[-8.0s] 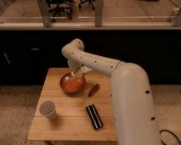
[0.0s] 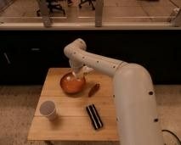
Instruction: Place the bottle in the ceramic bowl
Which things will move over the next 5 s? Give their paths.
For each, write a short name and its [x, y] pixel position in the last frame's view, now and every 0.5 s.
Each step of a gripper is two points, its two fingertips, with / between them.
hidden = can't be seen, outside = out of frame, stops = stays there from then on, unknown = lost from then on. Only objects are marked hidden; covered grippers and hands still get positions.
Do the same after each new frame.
clear plastic bottle with white cap: [83, 71] [90, 74] [86, 76] [81, 78] [81, 79] [81, 79] [81, 79] [80, 78] [77, 79] [74, 81] [72, 82]
robot's right gripper: [76, 74]/[75, 74] [85, 76]/[84, 76] [82, 78]/[81, 78] [76, 81]/[75, 80] [76, 81]/[75, 81] [76, 81]/[75, 81] [75, 81]/[74, 80] [72, 79]/[71, 78] [73, 81]/[72, 80] [69, 83]/[68, 83] [69, 86]/[64, 83]

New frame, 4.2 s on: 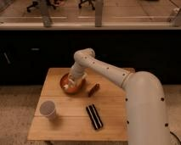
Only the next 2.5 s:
clear plastic bottle with white cap: [76, 80] [72, 82] [72, 82] [71, 81] [71, 82] [72, 83]
robot's right gripper: [71, 82]/[71, 81] [68, 84]/[67, 83] [71, 86]/[63, 81] [74, 87]/[60, 78] stops

